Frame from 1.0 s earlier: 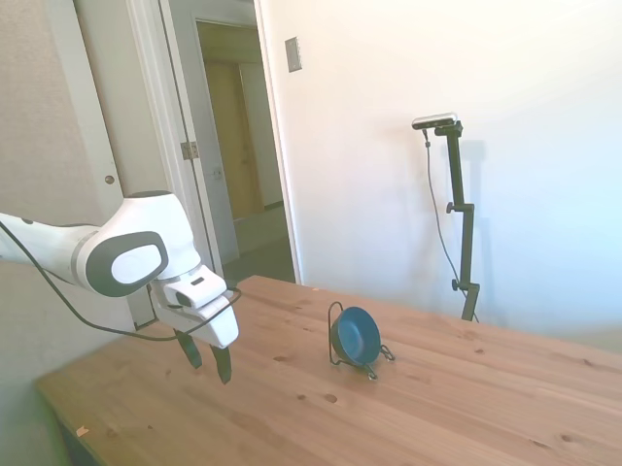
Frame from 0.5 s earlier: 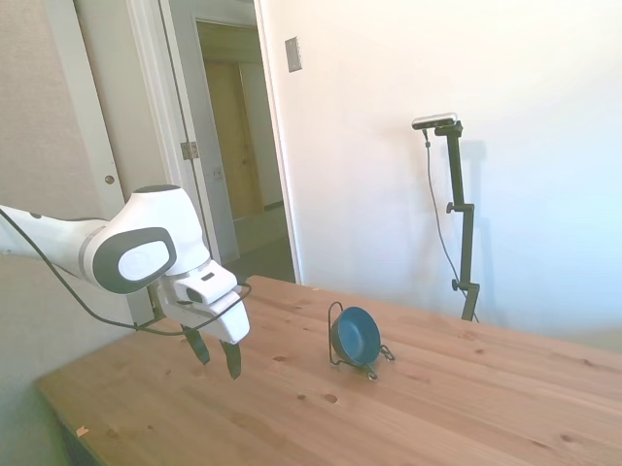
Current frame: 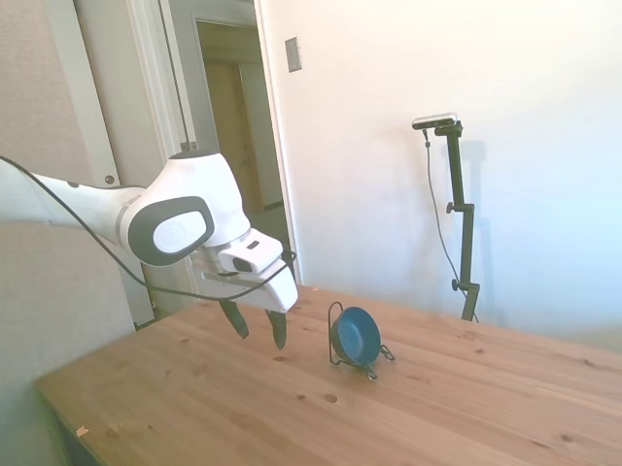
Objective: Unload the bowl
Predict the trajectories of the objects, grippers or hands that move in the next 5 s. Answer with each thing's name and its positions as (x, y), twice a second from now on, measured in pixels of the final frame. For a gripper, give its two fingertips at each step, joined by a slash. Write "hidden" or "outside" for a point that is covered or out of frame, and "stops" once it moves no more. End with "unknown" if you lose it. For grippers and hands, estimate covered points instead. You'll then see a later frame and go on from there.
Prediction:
blue bowl: (356, 336) (356, 336) (356, 336) (356, 336) (356, 336) (356, 336) (361, 332) (373, 326) (370, 319) (345, 300) (307, 312)
gripper: (279, 345)/(246, 335) (337, 322)/(297, 319) (354, 324)/(314, 322) (365, 334)/(326, 334) (362, 328)/(324, 327) (363, 333)/(327, 331) (357, 336)/(340, 334) (354, 334)/(352, 334) (354, 319)/(354, 319) (330, 293)/(330, 293) (273, 303)/(273, 303)

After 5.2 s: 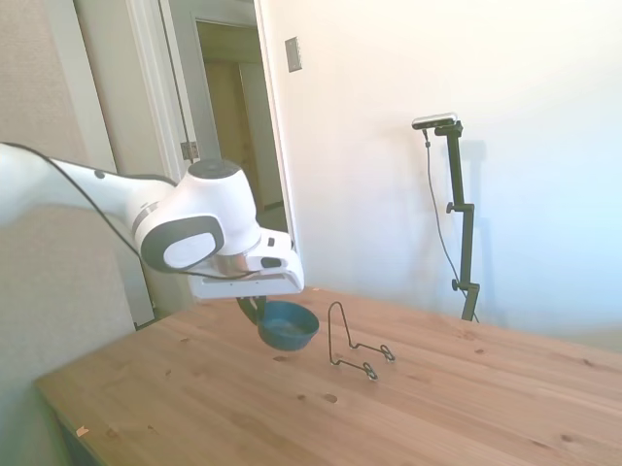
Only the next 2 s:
blue bowl: (288, 325) (275, 377) (274, 399) stops
gripper: (258, 325)/(258, 325) (247, 373)/(247, 373) (253, 389)/(253, 389) (252, 393)/(252, 393) (257, 395)/(245, 391)

